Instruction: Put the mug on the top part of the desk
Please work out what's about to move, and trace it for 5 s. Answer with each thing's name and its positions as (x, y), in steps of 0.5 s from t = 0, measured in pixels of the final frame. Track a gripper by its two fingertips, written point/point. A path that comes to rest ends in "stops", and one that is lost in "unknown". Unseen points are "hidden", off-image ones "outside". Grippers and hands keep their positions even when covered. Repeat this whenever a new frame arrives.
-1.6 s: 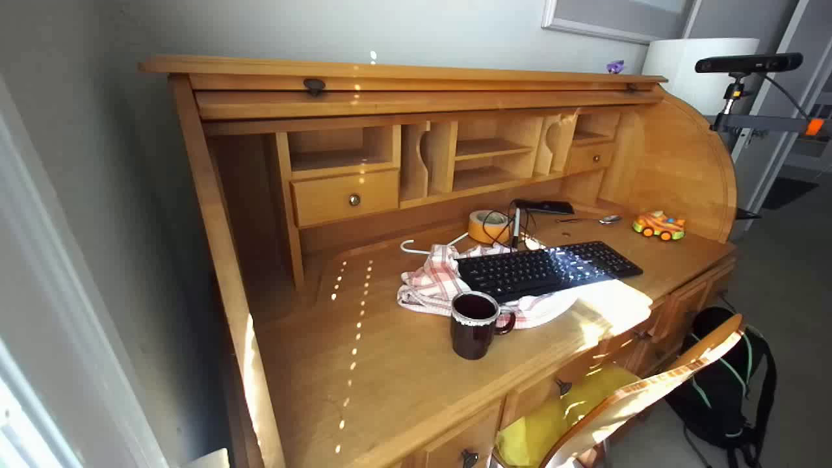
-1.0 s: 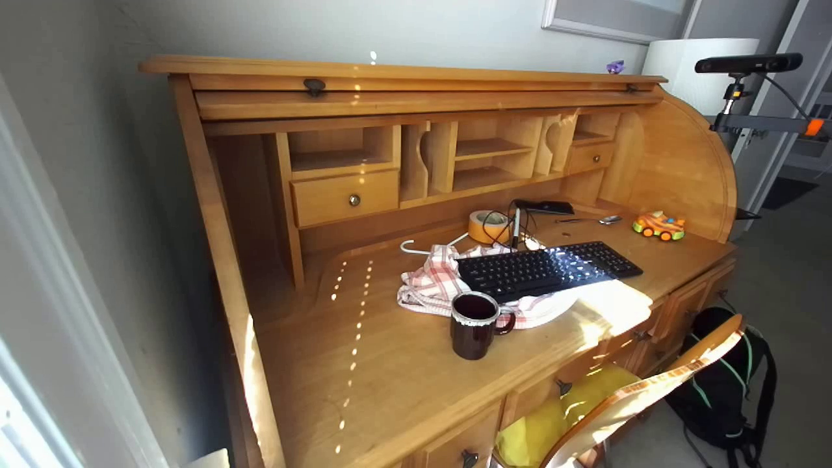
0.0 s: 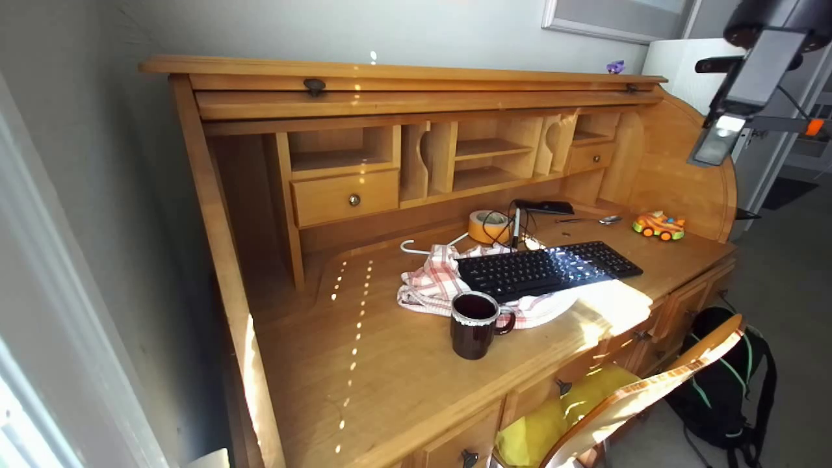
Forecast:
dark brown mug: (476, 325) (476, 325) (476, 325) (476, 325) (476, 325) (476, 325) (476, 325) (475, 326) (474, 326) (494, 232) (514, 137)
black robot gripper: (705, 164)/(695, 162) (669, 171)/(671, 170) (634, 178)/(646, 178) (575, 215)/(594, 205) (512, 256)/(538, 235) (495, 280)/(524, 256) (485, 296)/(512, 274) (486, 300)/(502, 286) (486, 303)/(491, 298) (510, 203)/(516, 201) (534, 104)/(540, 105)

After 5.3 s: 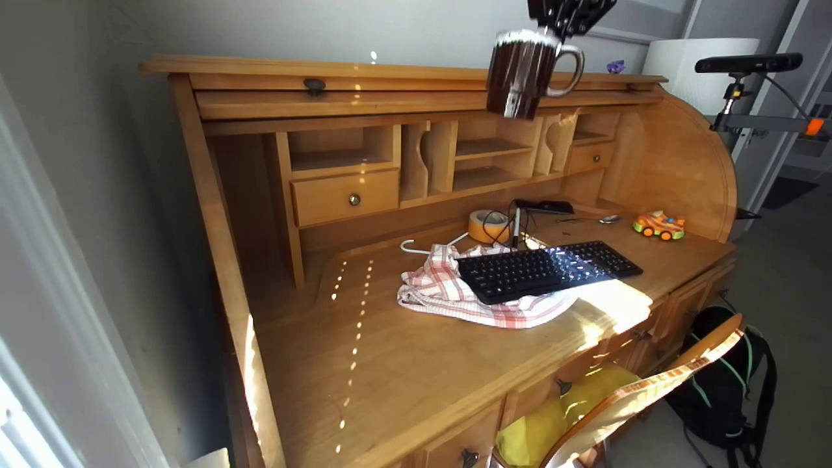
dark brown mug: (525, 74) (521, 0) (511, 0) (495, 20) (490, 30) (480, 26) (467, 31) (460, 35) (452, 39) stops
black robot gripper: (547, 38)/(554, 40) outside outside outside (504, 18)/(512, 23) (498, 17)/(505, 21) (485, 24)/(492, 28) (478, 28)/(484, 32) (465, 21)/(487, 30) outside outside

